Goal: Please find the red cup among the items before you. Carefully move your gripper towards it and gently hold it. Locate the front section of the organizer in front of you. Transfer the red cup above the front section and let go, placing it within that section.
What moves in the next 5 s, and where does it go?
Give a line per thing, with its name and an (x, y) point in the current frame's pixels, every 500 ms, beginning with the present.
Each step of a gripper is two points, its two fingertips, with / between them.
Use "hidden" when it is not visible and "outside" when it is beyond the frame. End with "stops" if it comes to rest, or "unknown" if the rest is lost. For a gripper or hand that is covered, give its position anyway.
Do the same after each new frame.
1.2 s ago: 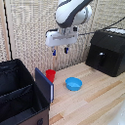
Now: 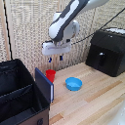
red cup: (51, 76) (51, 76) (51, 76) (52, 76) (52, 75) (53, 66) (54, 56) (54, 48) (48, 42) (36, 45) (22, 56)
gripper: (61, 60)/(52, 61) (61, 66)/(51, 68) (63, 73)/(53, 75) (62, 77)/(54, 78) (59, 78)/(57, 78) (59, 73)/(58, 73) (60, 59)/(60, 59) (60, 49)/(60, 49) (55, 44)/(54, 44) (43, 46)/(43, 46) (32, 55)/(31, 55)

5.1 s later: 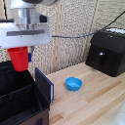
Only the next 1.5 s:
red cup: (19, 59) (21, 79) (22, 100) (23, 117)
gripper: (30, 58)/(29, 58) (22, 77)/(22, 77) (22, 89)/(21, 90) (26, 90)/(18, 92)

